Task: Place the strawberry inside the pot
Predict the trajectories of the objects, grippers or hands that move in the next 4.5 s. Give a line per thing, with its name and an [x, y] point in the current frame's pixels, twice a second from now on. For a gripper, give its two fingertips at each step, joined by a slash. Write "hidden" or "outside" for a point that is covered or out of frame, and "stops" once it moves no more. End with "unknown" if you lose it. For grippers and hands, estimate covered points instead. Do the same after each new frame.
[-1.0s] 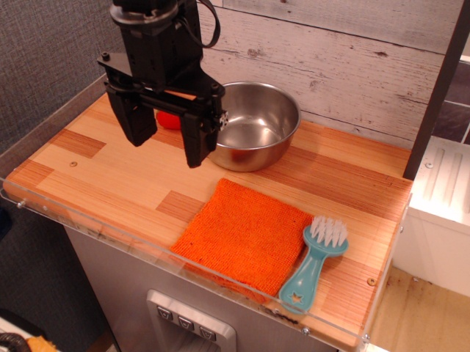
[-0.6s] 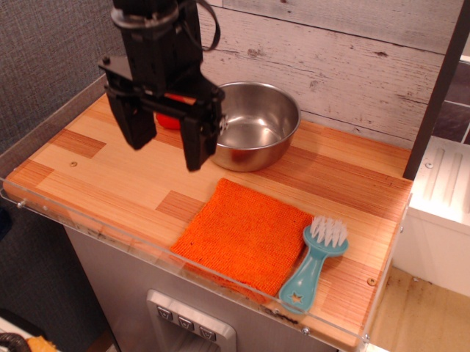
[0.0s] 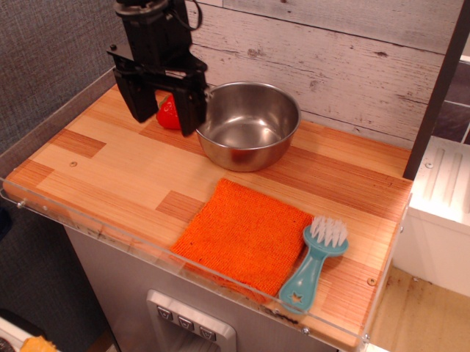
red toy strawberry: [175, 113] [174, 112] [170, 110] [167, 108] [157, 87] [159, 44] [230, 54] [249, 95] [267, 135] [247, 135]
black robot gripper: [145, 120]/[187, 134] [138, 105]/[177, 119] [140, 104]/[179, 118] [144, 108]/[181, 120] [136, 91]/[174, 101] [136, 50]/[180, 61] [200, 49]/[246, 63] [206, 63]/[253, 77] [211, 78]/[259, 91] [219, 81]/[269, 98]

